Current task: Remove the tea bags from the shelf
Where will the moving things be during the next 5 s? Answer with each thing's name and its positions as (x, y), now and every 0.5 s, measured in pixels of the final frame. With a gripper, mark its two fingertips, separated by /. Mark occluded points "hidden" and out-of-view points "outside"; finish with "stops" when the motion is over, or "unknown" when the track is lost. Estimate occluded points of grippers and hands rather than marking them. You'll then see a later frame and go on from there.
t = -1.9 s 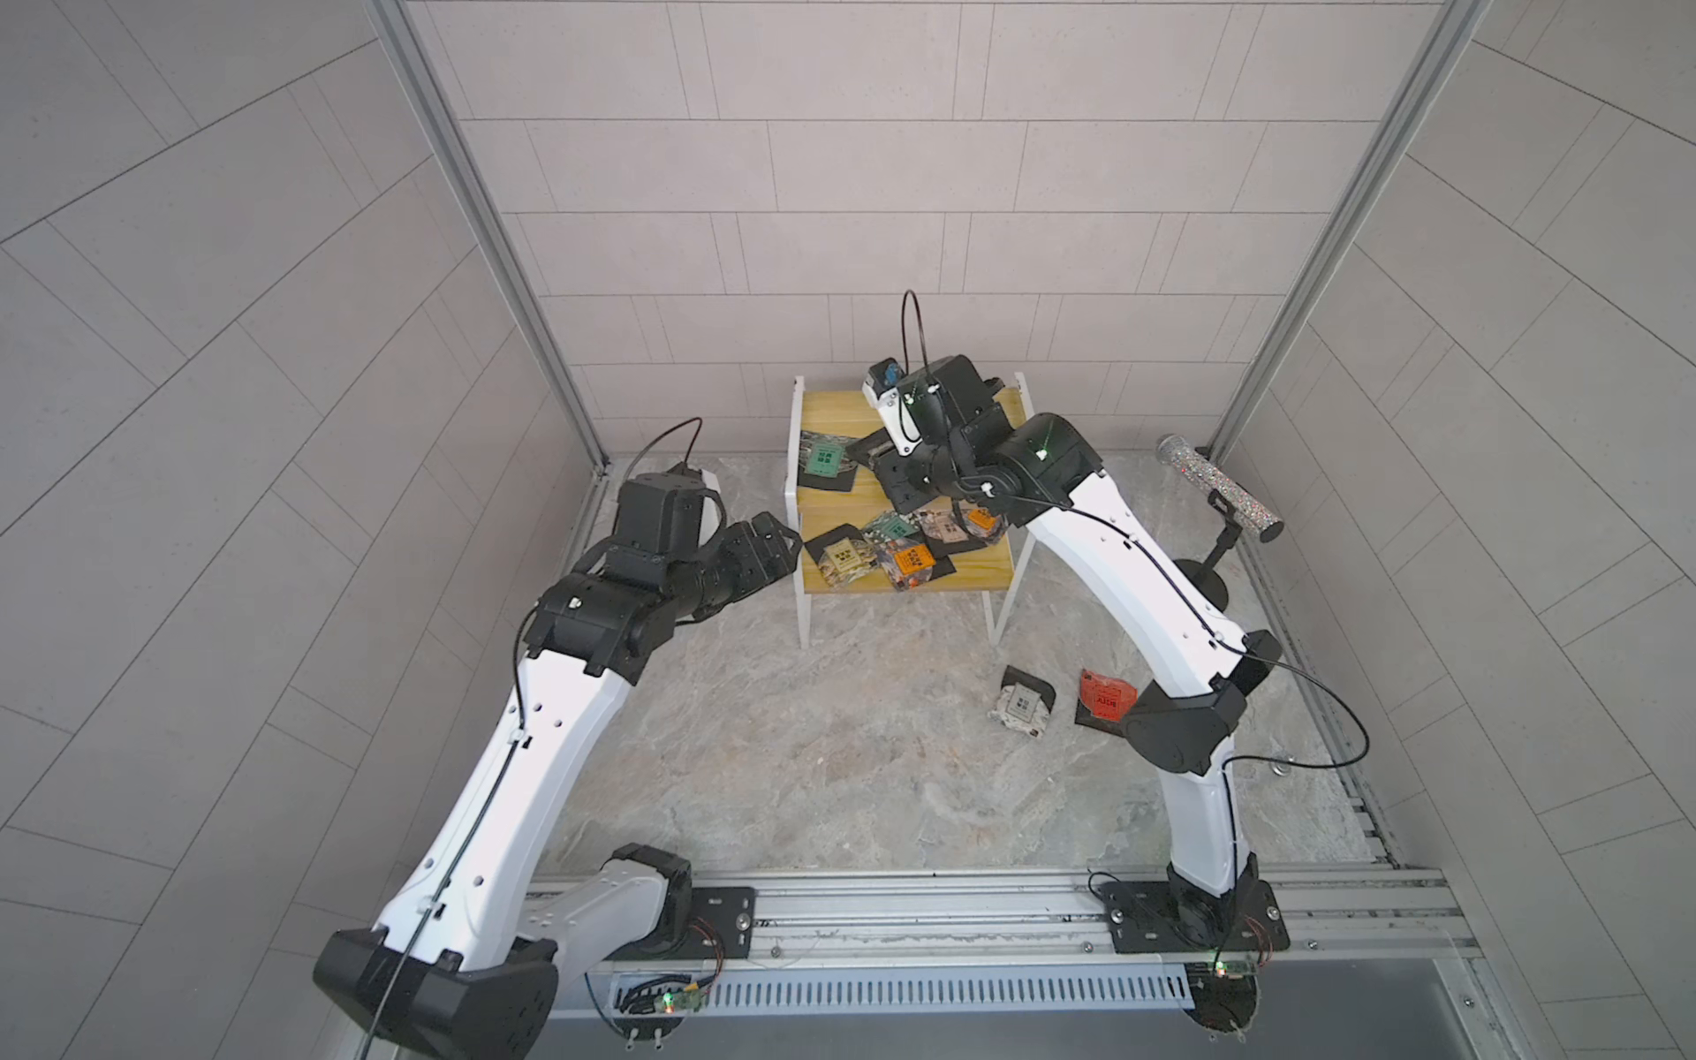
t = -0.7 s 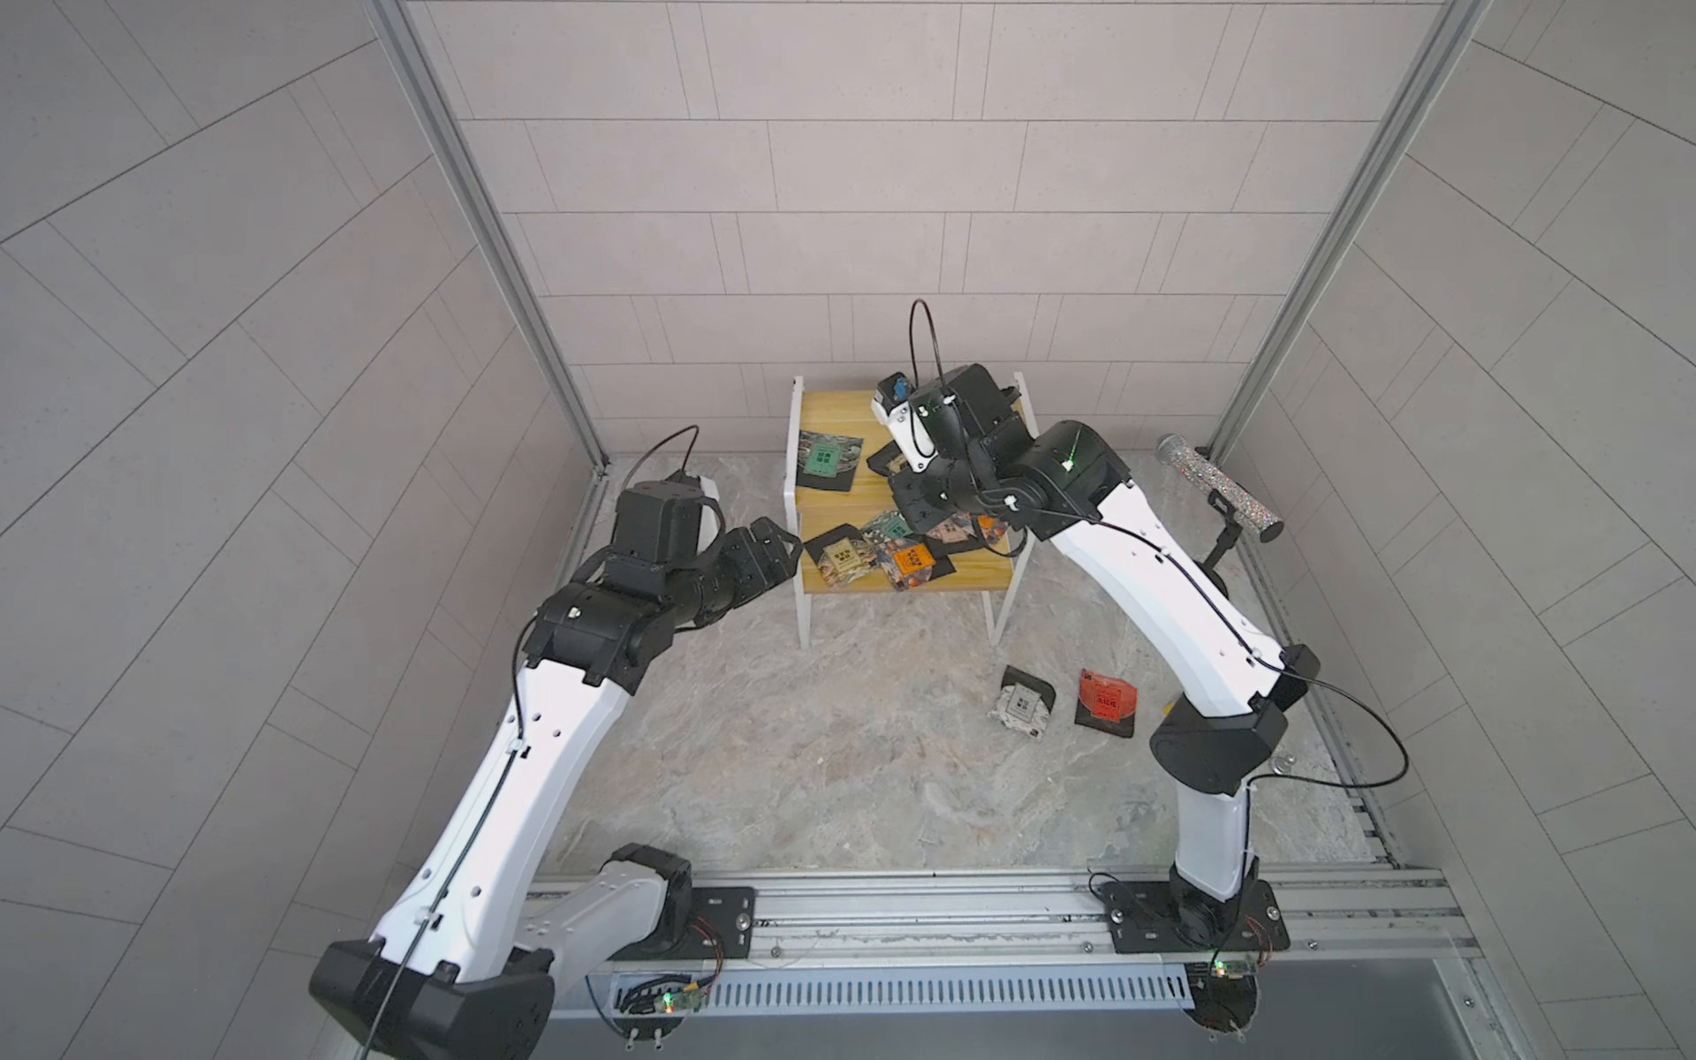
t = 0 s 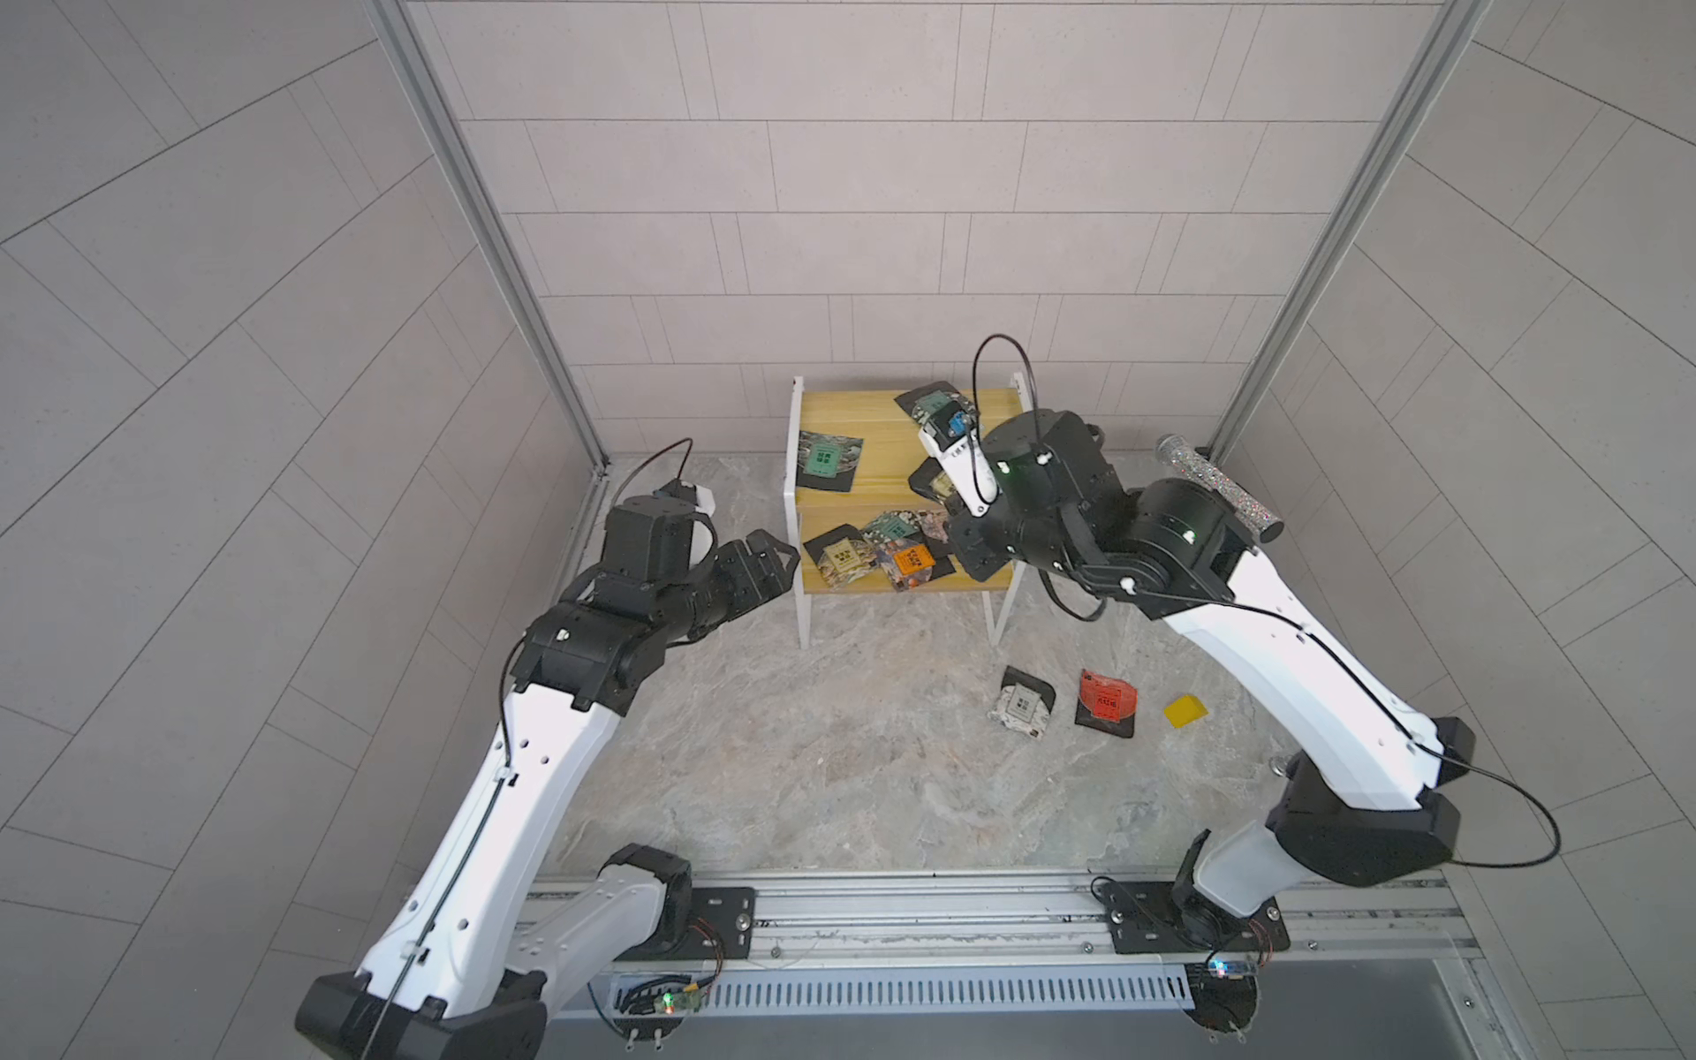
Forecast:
black tea bag with yellow label: (941, 480) (958, 575) (969, 657) (950, 685) (933, 705) stops
left gripper: (790, 543)/(798, 562) (790, 601)/(796, 619) (789, 648)/(795, 667) (788, 655)/(793, 673) (787, 660)/(792, 678) (786, 639)/(791, 658) (785, 618)/(790, 637) (783, 595)/(789, 614) (779, 563)/(785, 581) (774, 530)/(782, 549) (770, 553)/(778, 572)
right gripper: (943, 503)/(951, 496) (961, 601)/(969, 593) (970, 683)/(978, 675) (944, 708)/(952, 700) (920, 726)/(930, 715) (919, 712)/(932, 698) (918, 698)/(934, 681) (912, 671)/(931, 653) (887, 597)/(907, 578) (861, 522)/(882, 503) (834, 493)/(854, 474)

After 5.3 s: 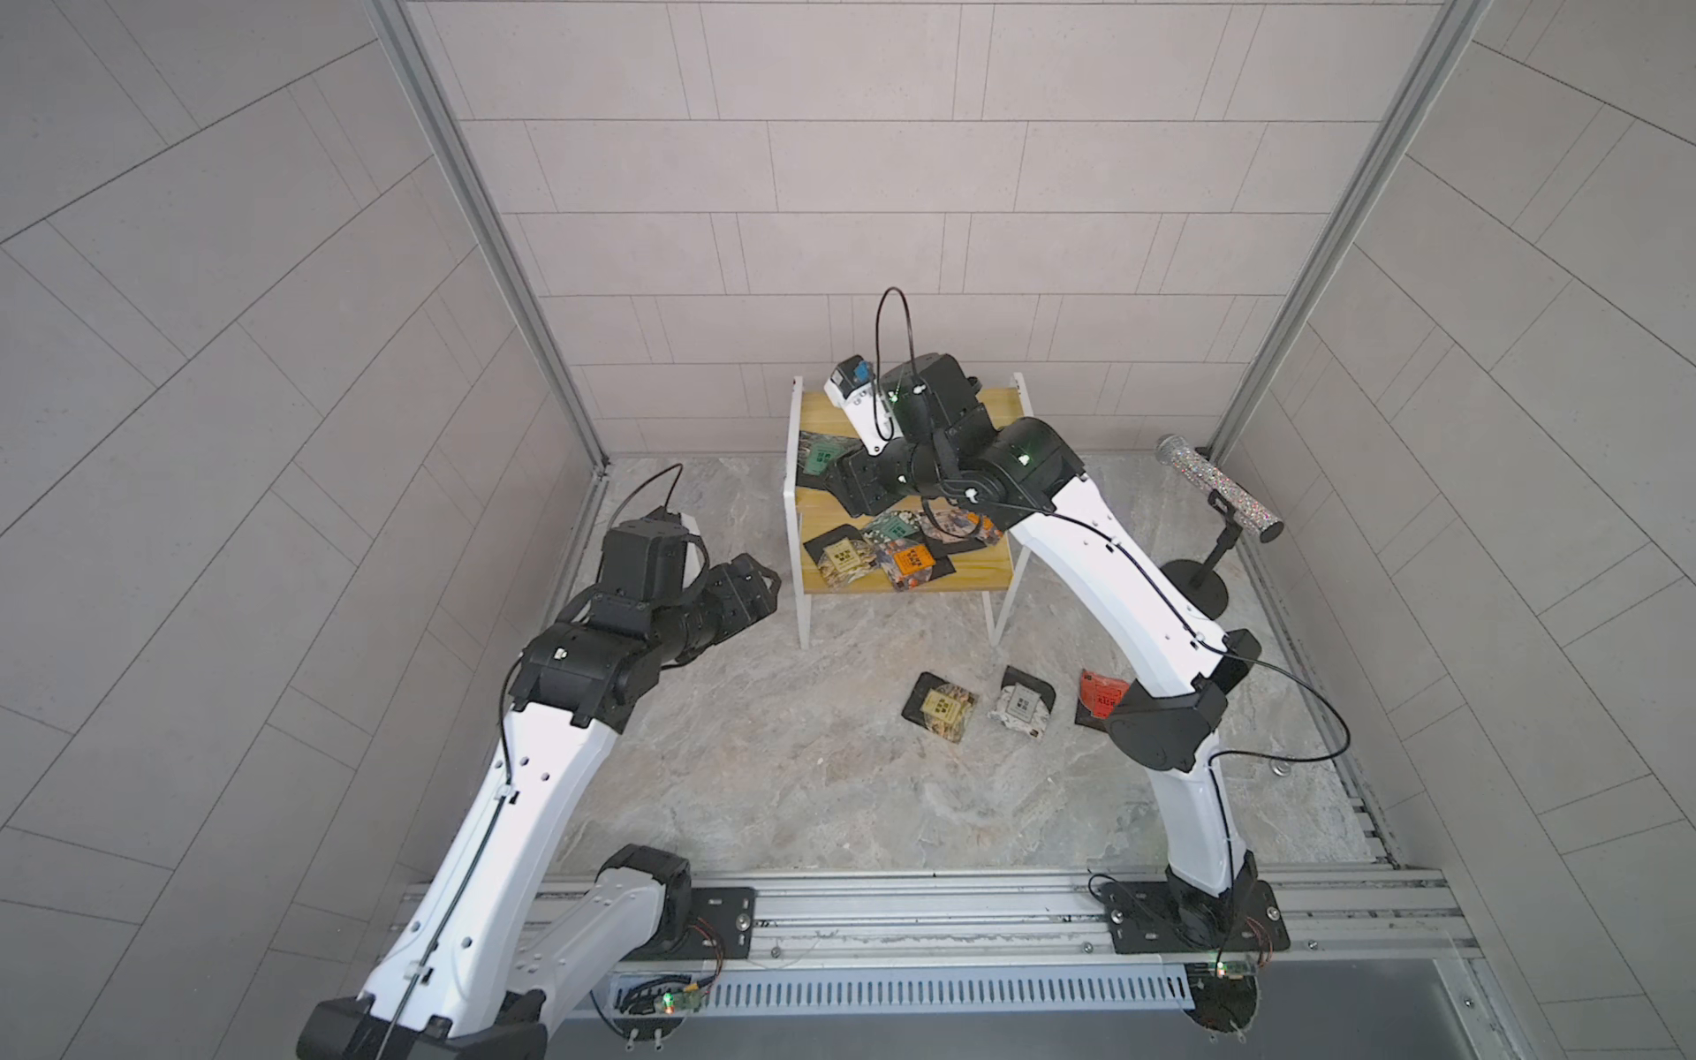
right gripper: (822, 474)/(840, 456) (814, 469)/(832, 453) (832, 469)/(845, 458) (856, 477)/(869, 464) (822, 485)/(840, 466) (814, 488)/(832, 469) (822, 482)/(837, 469) (837, 480)/(849, 469) (842, 480)/(855, 469) (855, 488)/(871, 474) (835, 476)/(853, 460)

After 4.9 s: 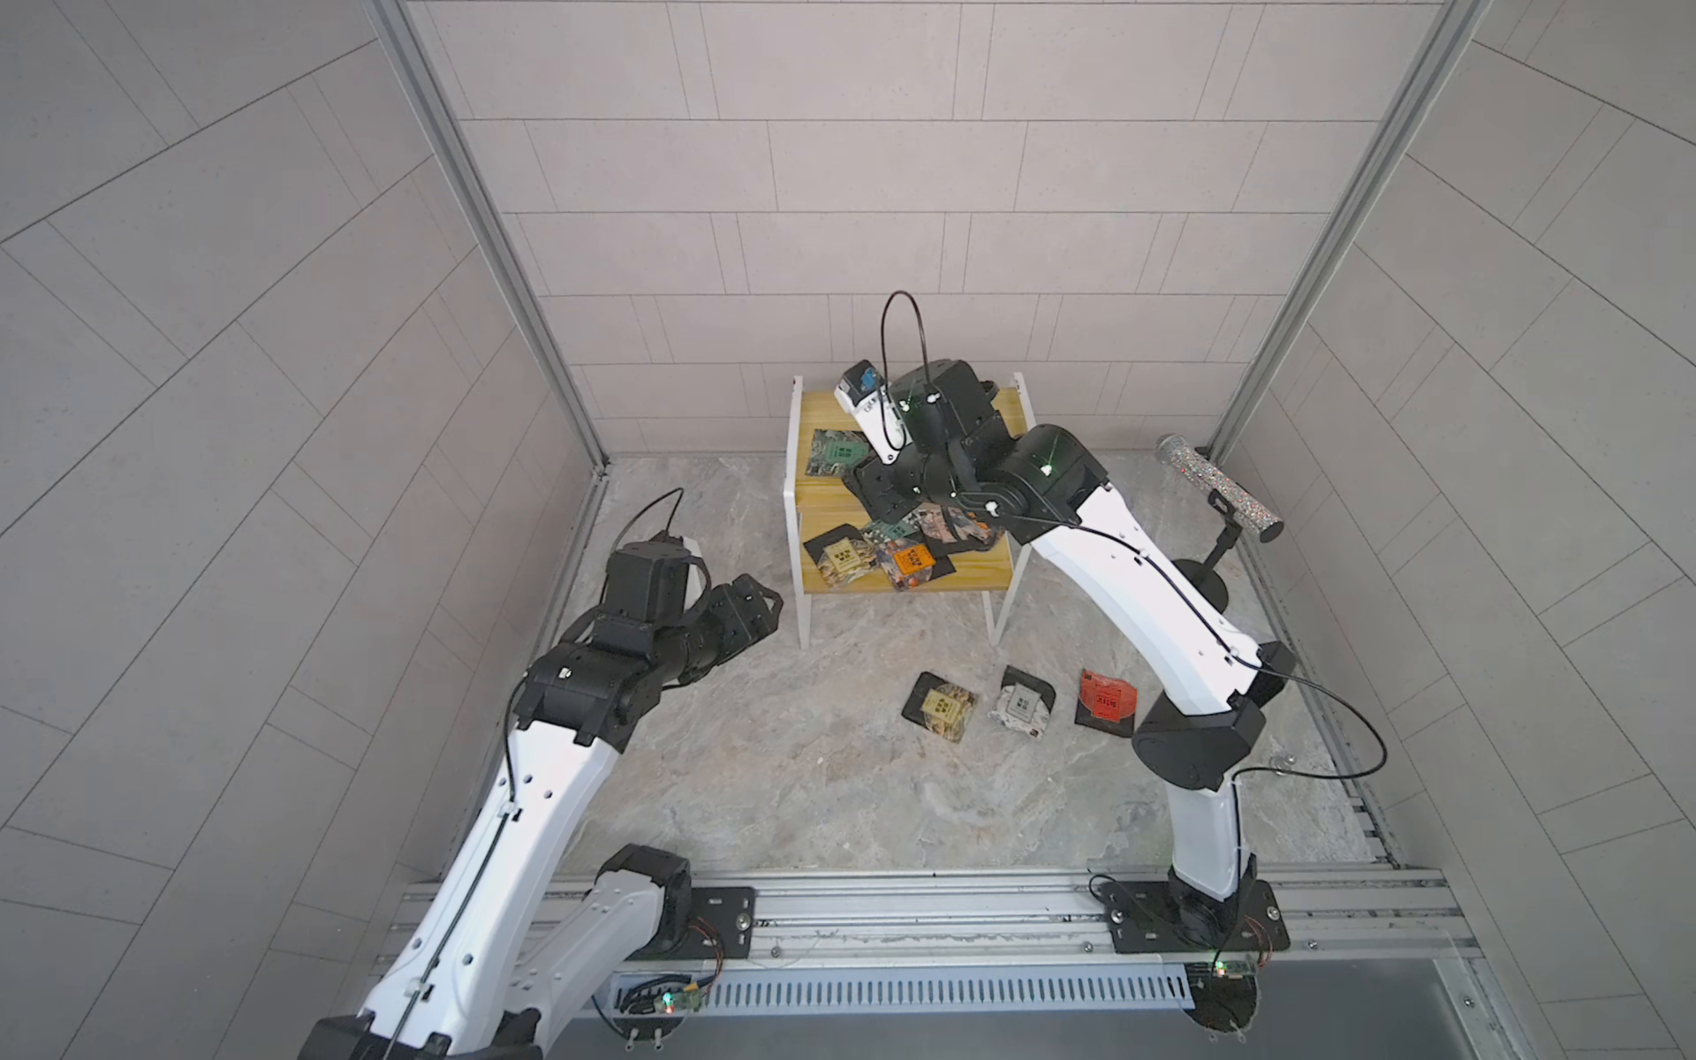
black tea bag with green label: (840, 453) (840, 453) (840, 453) (840, 448) (859, 448) (866, 448) (866, 450) (864, 447) (865, 441) (874, 460) (900, 505)
right gripper: (840, 477)/(859, 461) (814, 472)/(832, 456) (816, 464)/(835, 448) (827, 458)/(843, 445) (848, 464)/(864, 450) (849, 475)/(867, 459) (837, 460)/(856, 444) (840, 453)/(854, 440) (854, 452)/(862, 444) (866, 471)/(874, 463) (901, 522)/(909, 515)

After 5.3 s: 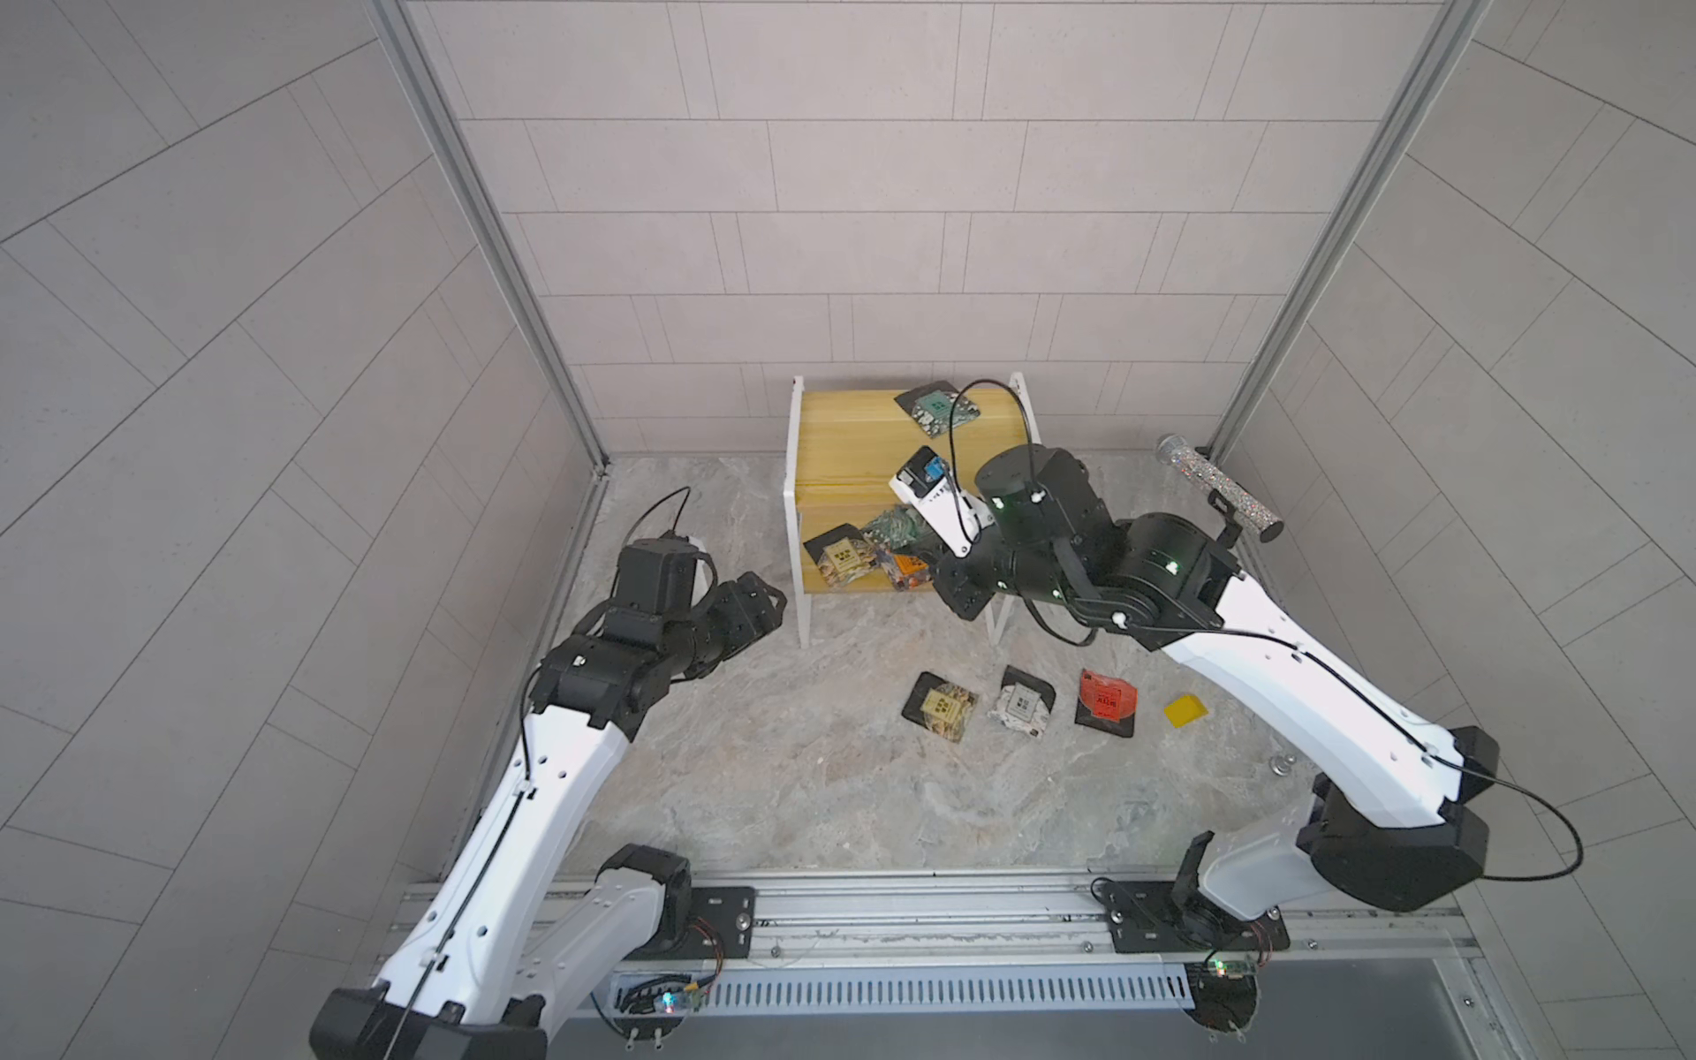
black tea bag with green label: (917, 535) (914, 662) (880, 705) (845, 716) stops
left gripper: (776, 586)/(784, 604) (771, 609)/(779, 628) (758, 625)/(766, 644) (755, 628)/(763, 647) (755, 628)/(763, 647) (763, 608)/(771, 627) (778, 578)/(786, 596) (793, 544)/(801, 563) (795, 532)/(803, 551) (796, 538)/(804, 557) (799, 545)/(807, 564)
right gripper: (925, 556)/(933, 549) (922, 686)/(930, 678) (874, 726)/(882, 718) (834, 726)/(843, 718) (830, 731)/(845, 716) (855, 706)/(873, 688) (888, 649)/(907, 631) (923, 544)/(939, 524) (945, 446)/(955, 425) (940, 412)/(945, 392) (928, 418)/(933, 401)

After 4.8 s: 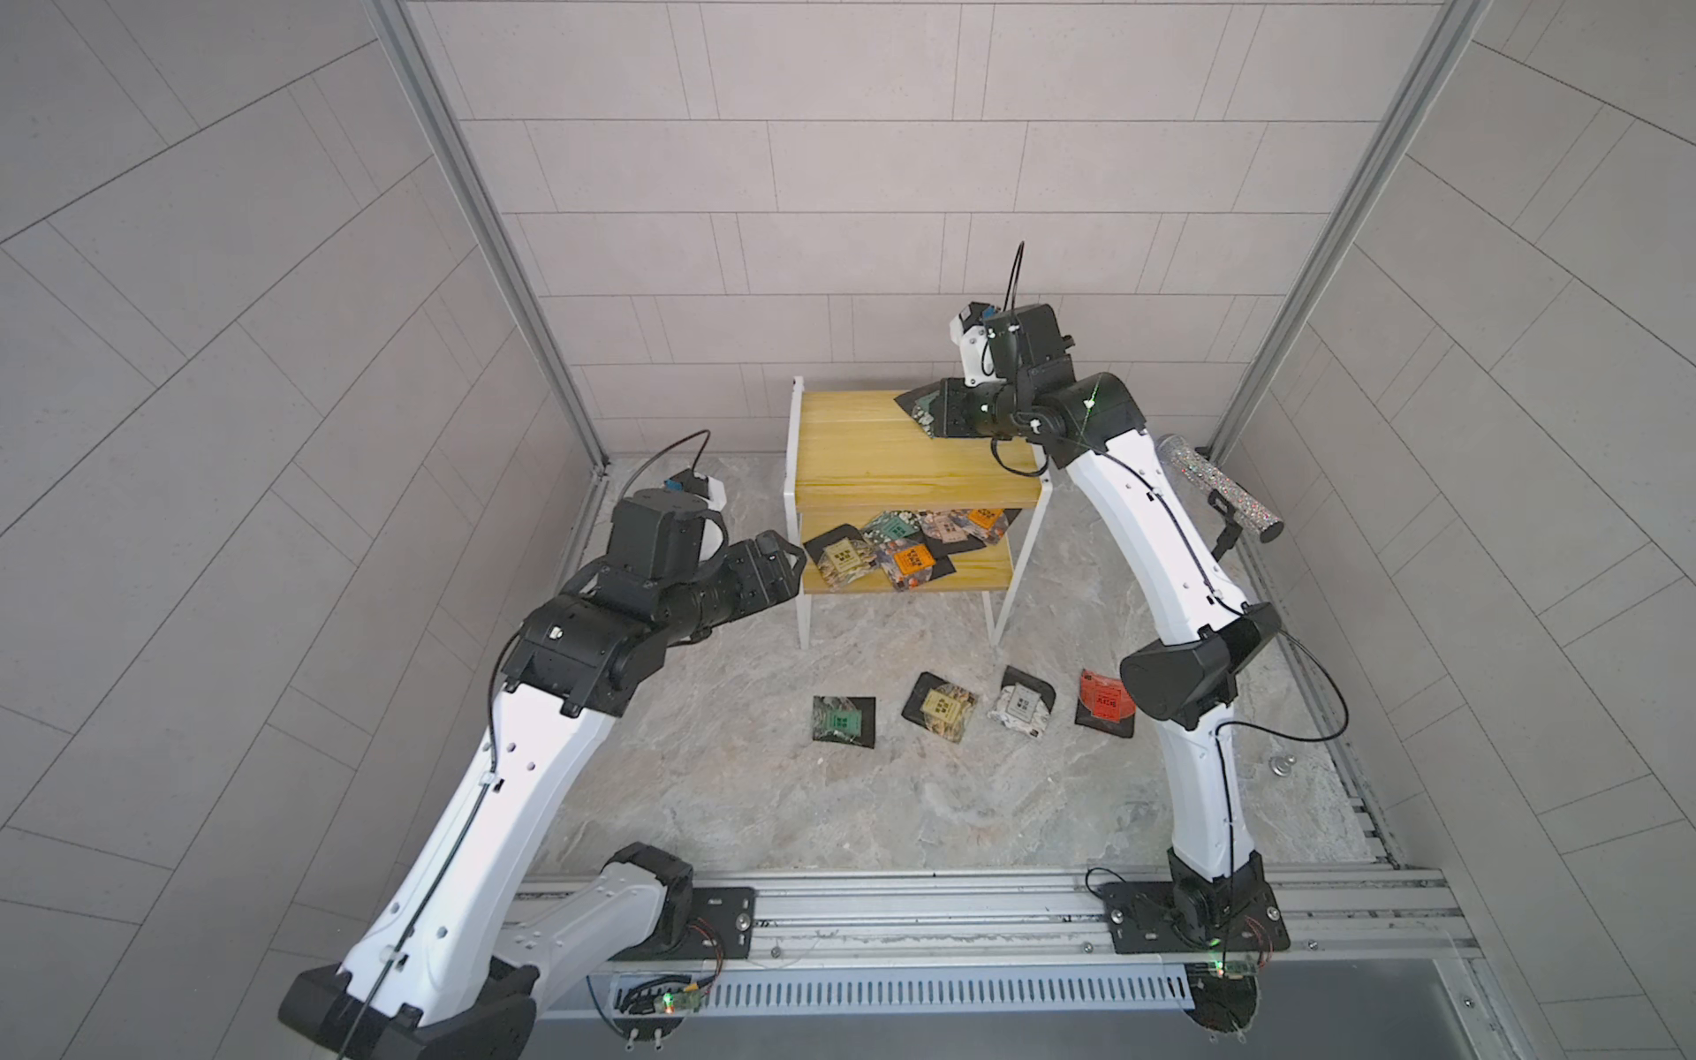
floral tea bag with teal label: (936, 408) (936, 413) (930, 437) (930, 450) (930, 450) (930, 450) (931, 445) (936, 443) (938, 445) (935, 455) (922, 522)
left gripper: (798, 543)/(806, 562) (800, 549)/(808, 567) (800, 550)/(808, 568) (799, 553)/(807, 572) (798, 557)/(806, 576) (798, 561)/(806, 579) (798, 566)/(806, 584) (798, 567)/(806, 586) (798, 567)/(806, 586) (796, 569)/(804, 587) (781, 593)/(789, 612)
right gripper: (930, 413)/(936, 395) (925, 424)/(930, 411) (931, 449)/(938, 436) (931, 460)/(941, 443) (914, 458)/(928, 437) (912, 458)/(926, 438) (919, 452)/(929, 440) (927, 448)/(934, 440) (930, 450)/(937, 442) (928, 460)/(936, 452) (922, 533)/(930, 525)

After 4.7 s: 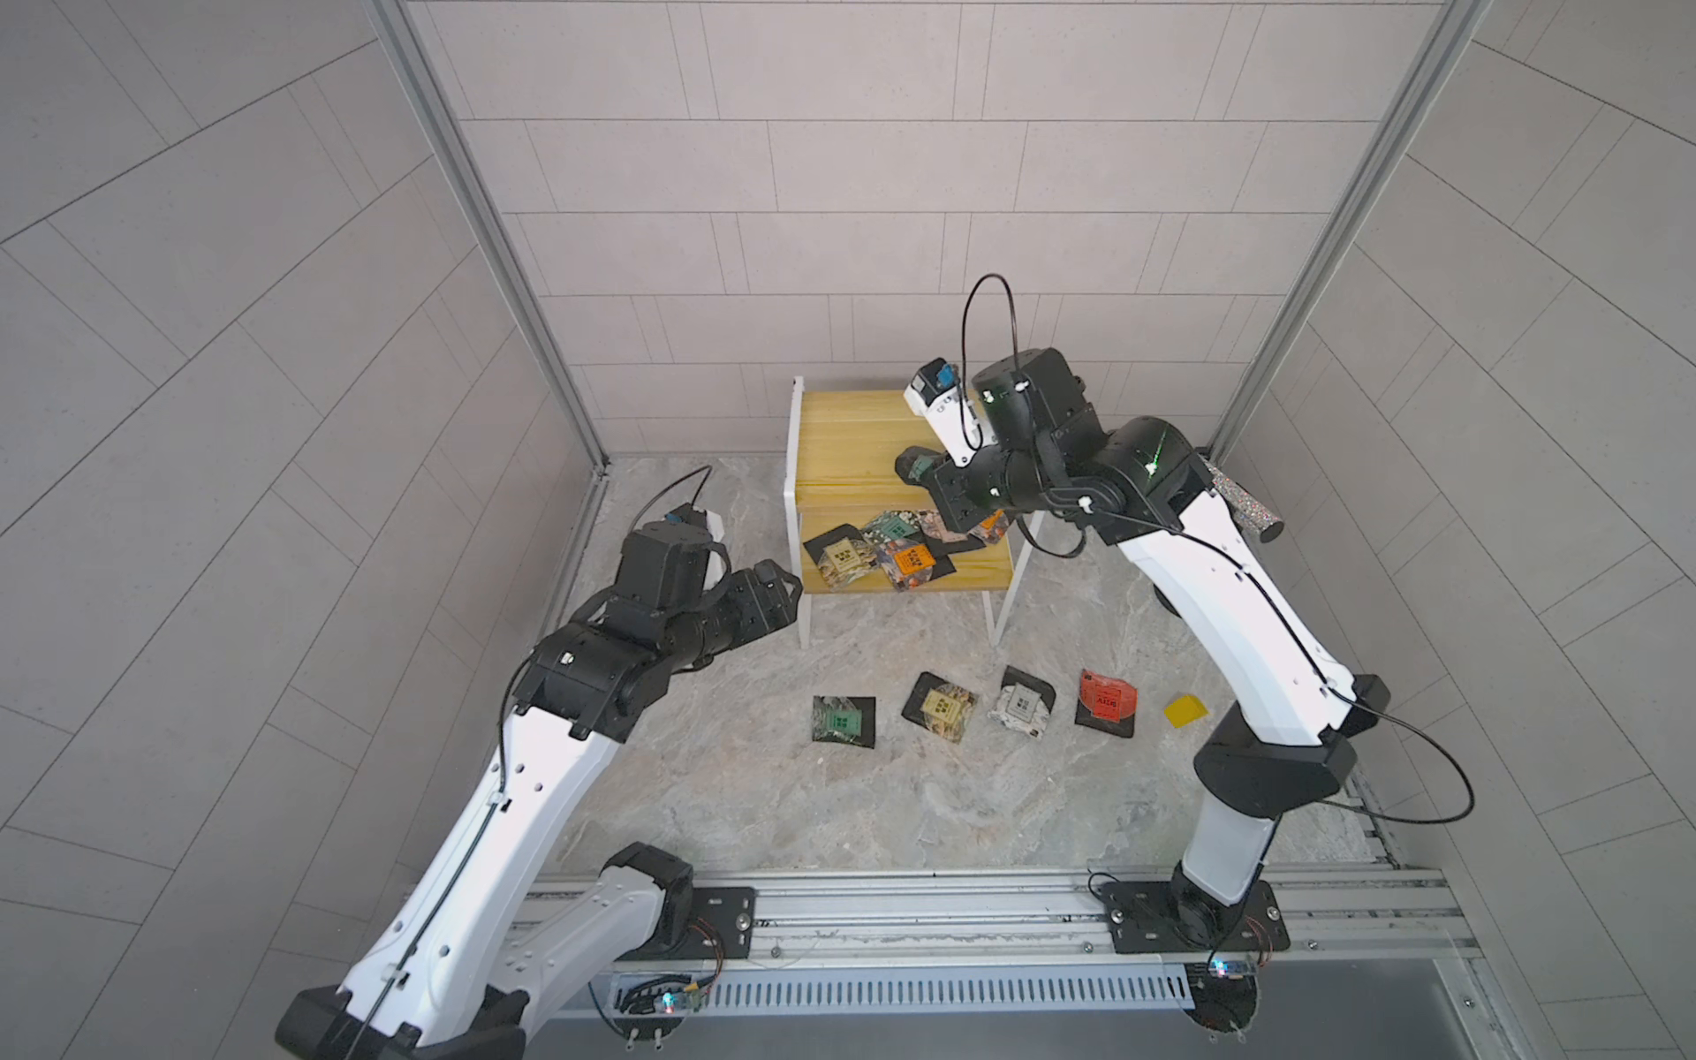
floral tea bag with teal label: (928, 472) (919, 548) (936, 624) (982, 698) (1032, 745) (1032, 763) (1034, 772) stops
left gripper: (792, 572)/(800, 591) (775, 604)/(783, 622) (768, 625)/(776, 643) (772, 634)/(780, 653) (784, 643)/(792, 661) (784, 644)/(792, 662) (786, 646)/(794, 664) (787, 647)/(795, 665) (793, 640)/(800, 659) (812, 633)/(815, 652) (840, 636)/(841, 655)
right gripper: (922, 477)/(930, 469) (922, 562)/(930, 554) (941, 642)/(949, 634) (981, 716)/(989, 708) (1018, 761)/(1025, 753) (1014, 776)/(1022, 768) (1014, 785)/(1023, 776) (1015, 788)/(1028, 775) (1010, 754)/(1025, 736) (1017, 686)/(1029, 667) (1035, 612)/(1045, 595)

